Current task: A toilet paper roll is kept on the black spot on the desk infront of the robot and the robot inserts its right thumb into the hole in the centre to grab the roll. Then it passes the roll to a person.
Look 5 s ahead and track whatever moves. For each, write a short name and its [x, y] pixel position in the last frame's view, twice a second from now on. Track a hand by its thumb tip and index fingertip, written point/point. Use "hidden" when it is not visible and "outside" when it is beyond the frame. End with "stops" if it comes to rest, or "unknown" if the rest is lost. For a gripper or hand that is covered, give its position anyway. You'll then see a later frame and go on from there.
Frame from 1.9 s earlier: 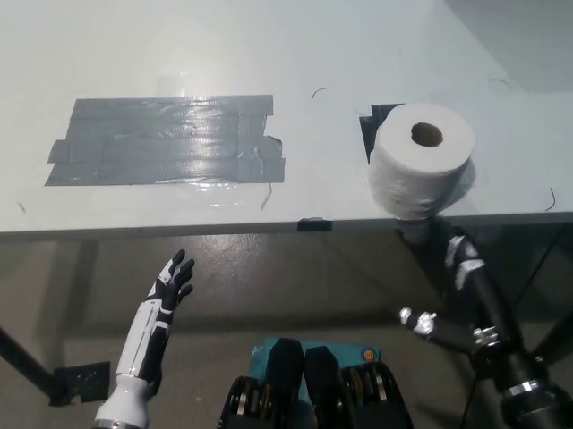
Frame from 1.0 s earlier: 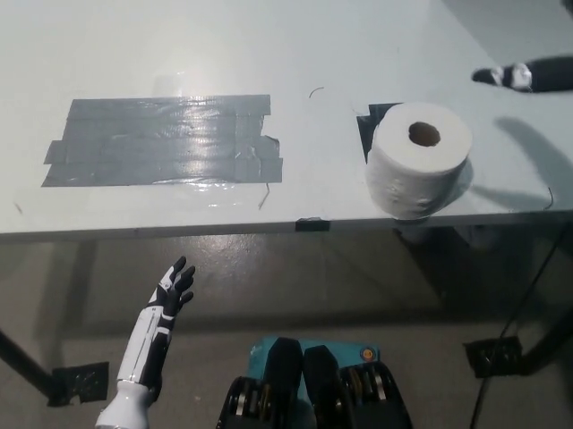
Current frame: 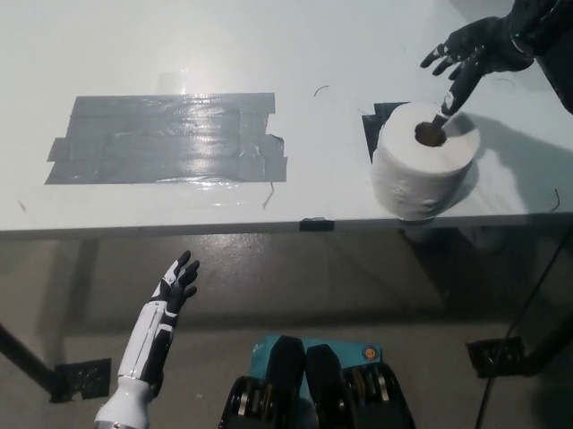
white toilet paper roll: [422, 160] [422, 160] [422, 160] [422, 160] [422, 160] [422, 160] [422, 160] [421, 161] [418, 159] [434, 146] [451, 132]
left robot hand: [195, 290]/[188, 253] [196, 290]/[189, 253] [197, 290]/[191, 253] [198, 285]/[193, 249] [200, 278]/[195, 242] [200, 278]/[196, 242] [200, 275]/[196, 239] [201, 273]/[198, 236] [203, 265]/[200, 229] [202, 256]/[199, 220] [202, 260]/[199, 223]
right robot hand: [434, 129]/[422, 65] [438, 141]/[421, 79] [439, 145]/[421, 78] [432, 133]/[418, 64] [427, 125]/[416, 57] [426, 137]/[413, 71] [423, 146]/[408, 88] [419, 150]/[395, 104] [417, 147]/[396, 107] [441, 132]/[436, 102] [462, 138]/[454, 123]

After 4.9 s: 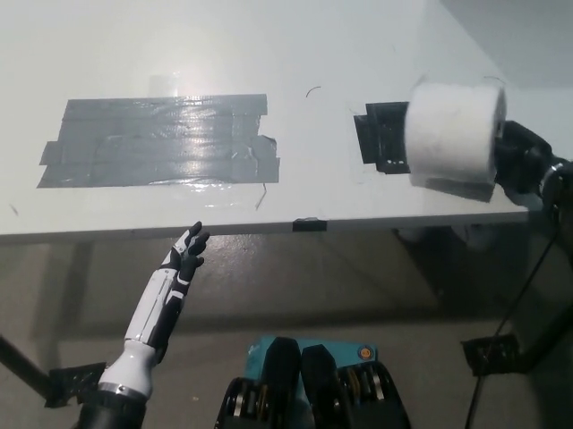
white toilet paper roll: [454, 134] [441, 124] [445, 60] [457, 14] [453, 8] [417, 15] [365, 24] [350, 67] [338, 92] hidden hidden
left robot hand: [202, 260]/[200, 223] [202, 259]/[199, 222] [205, 231]/[203, 193] [209, 216]/[206, 180] [209, 218]/[206, 180] [208, 221]/[209, 184] [209, 223]/[210, 187] [213, 223]/[212, 187] [215, 224]/[213, 188] [217, 226]/[215, 190] [219, 228]/[216, 193]
right robot hand: [466, 138]/[461, 121] [448, 140]/[428, 131] [449, 84]/[419, 93] [457, 38]/[422, 59] [452, 30]/[404, 44] [430, 21]/[410, 13] [387, 30]/[403, 14] [366, 72]/[392, 43] [353, 107]/[381, 61] [357, 75]/[385, 27] [361, 79]/[388, 16]
human hand: outside outside outside outside [305, 18]/[323, 96] [290, 71]/[315, 146] [289, 53]/[323, 136] [281, 38]/[315, 134] [303, 46]/[304, 142] outside outside

